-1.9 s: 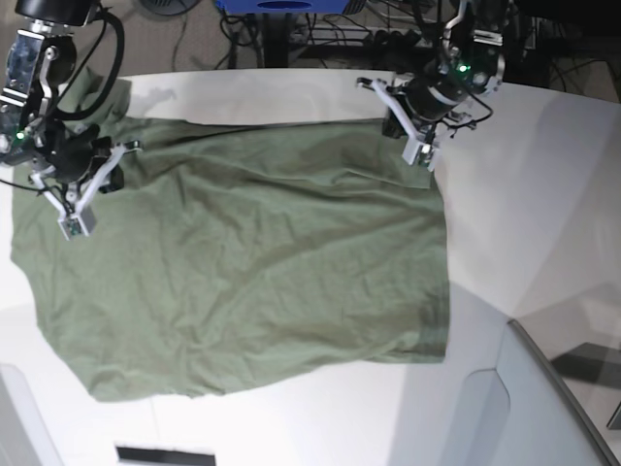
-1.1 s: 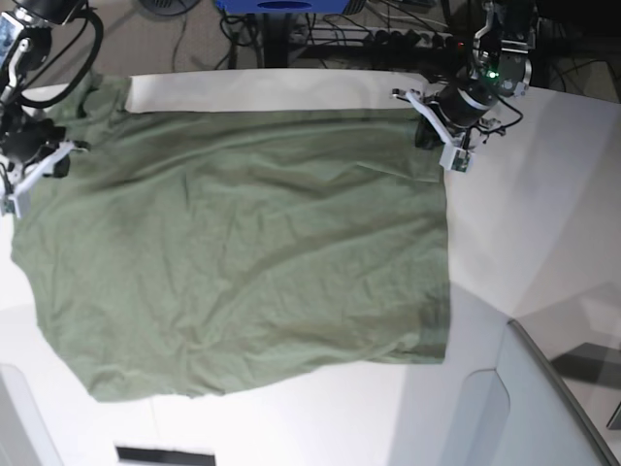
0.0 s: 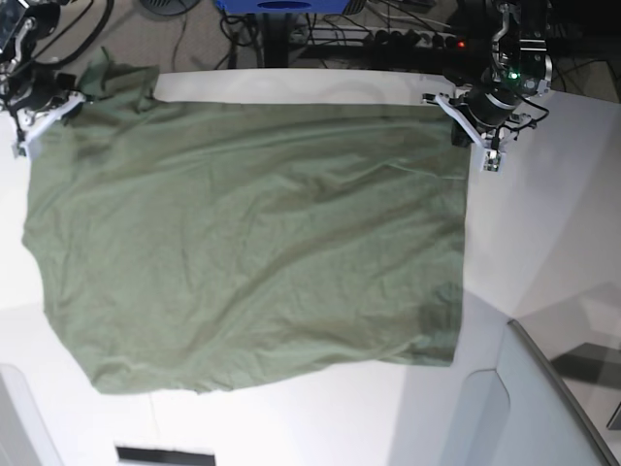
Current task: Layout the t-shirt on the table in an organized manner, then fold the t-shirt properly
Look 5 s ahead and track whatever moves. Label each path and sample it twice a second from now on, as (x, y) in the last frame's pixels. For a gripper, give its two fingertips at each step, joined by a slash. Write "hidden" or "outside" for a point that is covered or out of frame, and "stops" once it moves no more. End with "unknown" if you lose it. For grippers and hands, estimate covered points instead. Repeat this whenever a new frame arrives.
green t-shirt: (238, 237) (240, 238) (241, 240) (243, 241) (243, 241) (243, 241) (243, 241) (232, 231) (228, 226) stops
robot's left gripper: (457, 143)/(457, 143) (457, 147)/(457, 147) (457, 146)/(457, 146) (459, 151)/(458, 151) (459, 151)/(458, 151) (459, 150)/(459, 150) (459, 150)/(459, 150) (459, 150)/(459, 150) (459, 151)/(459, 151) (473, 171)/(473, 171) (453, 215)/(452, 215)
robot's right gripper: (81, 117)/(80, 117) (105, 186)/(103, 186) (88, 171)/(49, 162) (102, 133)/(73, 127) (85, 132)/(85, 132) (84, 130)/(64, 125) (94, 125)/(80, 121) (53, 98)/(52, 98) (81, 68)/(75, 66) (68, 176)/(51, 174) (94, 188)/(91, 188)

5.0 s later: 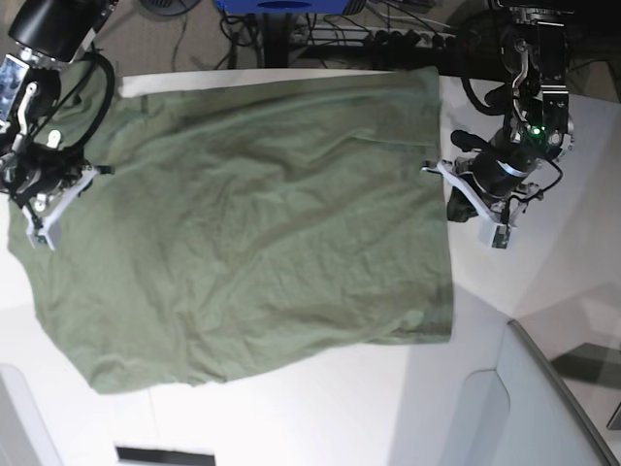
green t-shirt: (227, 223) (227, 233) (228, 243) (230, 246) (233, 246) stops
robot's left gripper: (453, 215)/(452, 215) (392, 161)/(392, 161) (430, 224)/(430, 224) (454, 221)/(454, 221) (526, 144)/(485, 155) (509, 165)/(481, 183) (486, 181)/(457, 195) (467, 176)/(466, 177) (467, 170)/(466, 170) stops
robot's right gripper: (94, 188)/(91, 188) (104, 170)/(100, 170) (105, 173)/(102, 172) (85, 188)/(81, 187) (77, 163)/(46, 149) (67, 163)/(37, 148) (68, 152)/(41, 135) (85, 125)/(63, 108) (83, 134)/(68, 119) (78, 122)/(78, 121) (91, 117)/(75, 104)

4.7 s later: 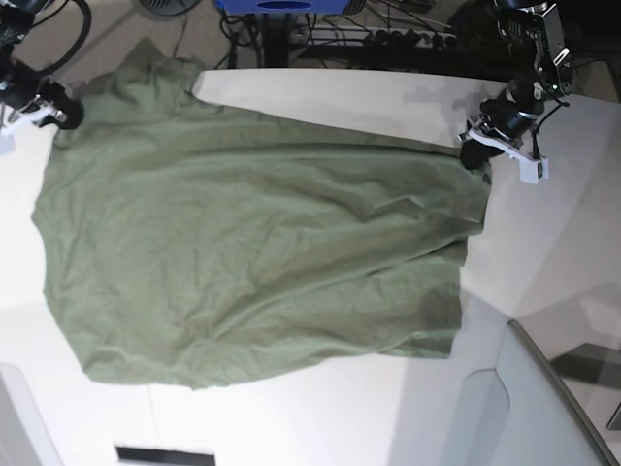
green t-shirt: (233, 242) (233, 242) (233, 242) (238, 236) (241, 233) (244, 229) (247, 221) (248, 217) (248, 217) (248, 217) (244, 245)
robot's left gripper: (470, 166)/(469, 166) (470, 166)/(469, 166) (471, 166)/(469, 166) (480, 158)/(478, 158) (502, 161)/(500, 162) (472, 128)/(470, 128) (462, 96)/(461, 96) (478, 95)/(455, 97) (486, 101)/(460, 106) (469, 108)/(468, 108) (491, 178)/(489, 178)
robot's right gripper: (79, 129)/(75, 126) (91, 110)/(75, 97) (103, 107)/(87, 94) (103, 91)/(102, 90) (59, 128)/(59, 127) (52, 133)/(51, 133) (54, 125)/(54, 124) (56, 124)/(55, 124) (55, 126)/(54, 126) (55, 126)/(54, 126) (37, 172)/(36, 171)

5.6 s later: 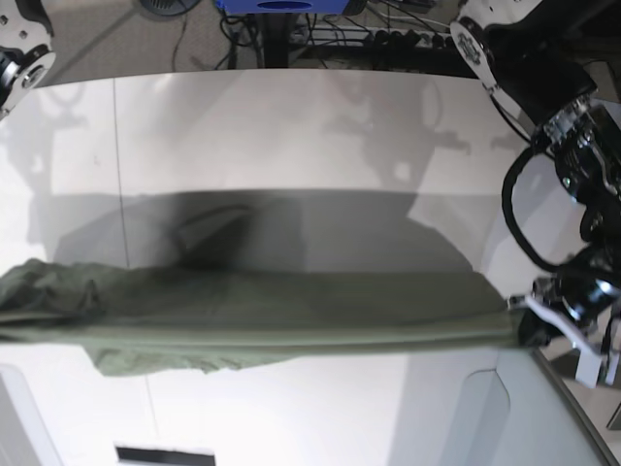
green t-shirt: (238, 316) (247, 408) (252, 410) (250, 410) (244, 416) (249, 411) (255, 402) (243, 398) (225, 431) (226, 446) (211, 421)
robot's left gripper: (526, 339)/(524, 339) outside outside outside outside outside outside outside outside outside outside

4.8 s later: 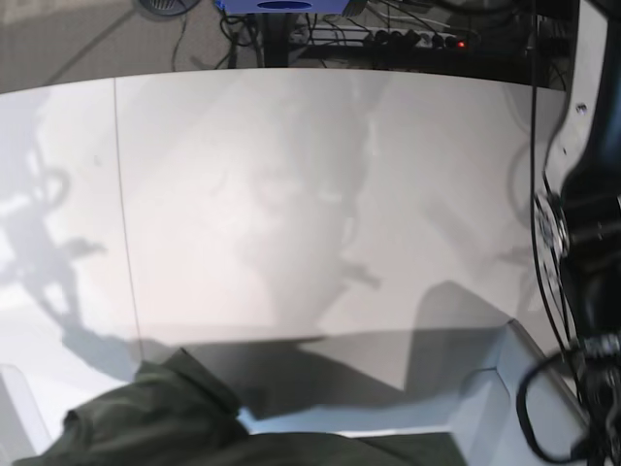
green t-shirt: (204, 450) (221, 376) (234, 322) (241, 293) (244, 278) (250, 277) (248, 277) (248, 277) (247, 276) (240, 266) (233, 256)
robot's left gripper: outside (477, 411)/(475, 410) (464, 318)/(462, 317) (456, 223)/(454, 223) (448, 194)/(447, 193) (447, 192)/(445, 191) (445, 188)/(444, 187) (446, 189)/(445, 188) (447, 189)/(445, 189) (445, 188)/(443, 187) (446, 169)/(444, 169)
robot's right gripper: outside outside (5, 307)/(4, 307) (33, 217)/(33, 217) (44, 209)/(43, 209) (87, 259)/(85, 259) (44, 233)/(23, 219) (61, 227)/(39, 210) (47, 211)/(46, 211) (44, 138)/(43, 137) (55, 90)/(54, 90)

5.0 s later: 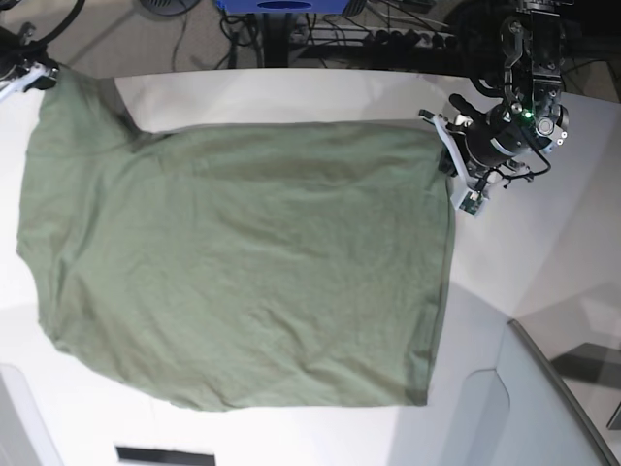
green t-shirt: (233, 256) (235, 260) (237, 263) (240, 276) (242, 291) stops
robot's left gripper: (446, 169)/(444, 169) (446, 160)/(444, 159) (437, 202)/(435, 201) (445, 236)/(444, 236) (445, 244)/(443, 244) (444, 256)/(442, 256) (454, 261)/(442, 262) (527, 273)/(479, 288) (509, 193)/(463, 200) (512, 200)/(461, 200) (512, 198)/(461, 198)
robot's right gripper: (55, 90)/(54, 90) (65, 89)/(64, 88) (49, 201)/(49, 200) (56, 264)/(55, 263) (57, 288)/(56, 288) (51, 298)/(51, 298) (62, 313)/(42, 295) (41, 305)/(17, 291) (58, 225)/(38, 207) (104, 255)/(79, 243) (120, 247)/(97, 227)

